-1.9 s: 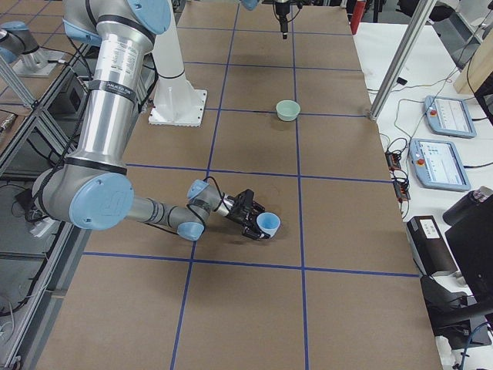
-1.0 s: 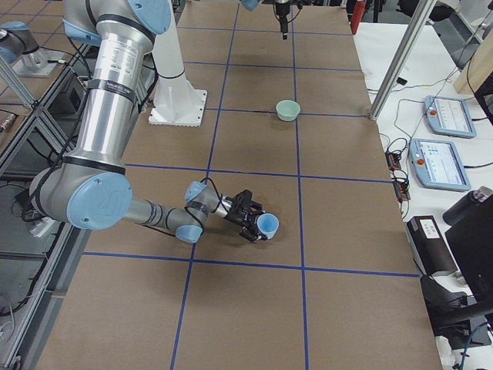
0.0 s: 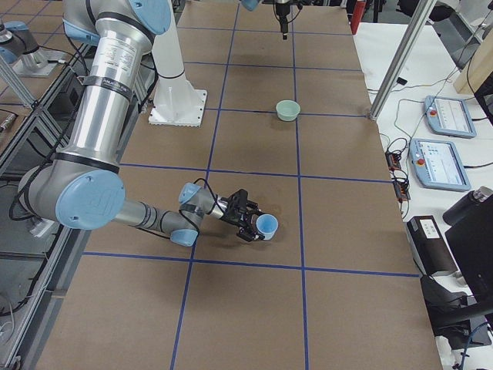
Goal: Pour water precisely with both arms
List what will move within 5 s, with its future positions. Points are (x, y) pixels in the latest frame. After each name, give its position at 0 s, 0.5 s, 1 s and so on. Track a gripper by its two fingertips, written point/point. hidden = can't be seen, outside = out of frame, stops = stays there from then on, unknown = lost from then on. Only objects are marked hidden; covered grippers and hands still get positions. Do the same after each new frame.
robot's left gripper: (282, 34)/(284, 41) (282, 34)/(284, 41) (282, 34)/(284, 40) (282, 34)/(284, 40) (282, 34)/(284, 41) (283, 38)/(285, 44) (284, 52)/(289, 57) (291, 67)/(296, 73) (290, 85)/(294, 92) (284, 95)/(287, 102) (286, 98)/(289, 105)
robot's right gripper: (266, 218)/(265, 238) (266, 215)/(264, 235) (263, 216)/(261, 236) (261, 212)/(260, 232) (259, 199)/(260, 219) (265, 195)/(267, 214) (274, 188)/(276, 208) (282, 183)/(287, 206) (283, 187)/(289, 211) (276, 194)/(280, 219) (273, 199)/(277, 224)

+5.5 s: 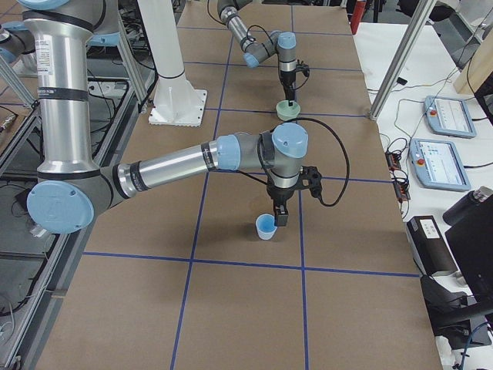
pale green bowl: (287, 110) (291, 111) (287, 94) (281, 75) (276, 56) (278, 53) stops
robot's left gripper: (288, 101)/(291, 107) (289, 104)/(290, 106) (293, 93)/(293, 93) (284, 65)/(284, 65) (276, 50)/(276, 50) (279, 46)/(279, 46) (279, 47)/(279, 47) (279, 47)/(279, 47) (280, 42)/(281, 47) (284, 25)/(284, 32) outside/(284, 5)

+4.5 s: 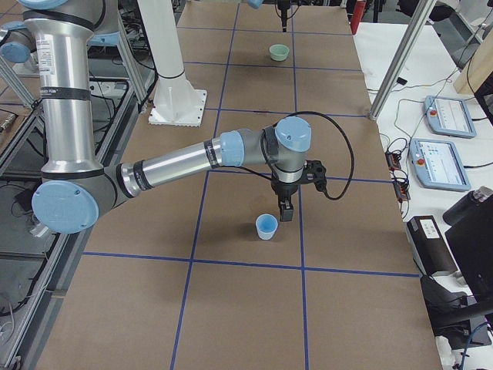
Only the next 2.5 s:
robot's left gripper: (284, 24)/(284, 32) outside/(284, 5) outside stops
robot's right gripper: (279, 195)/(283, 220) (275, 206)/(278, 231) (269, 216)/(269, 243) (262, 228)/(261, 256) (261, 237)/(260, 265) (261, 235)/(261, 262)

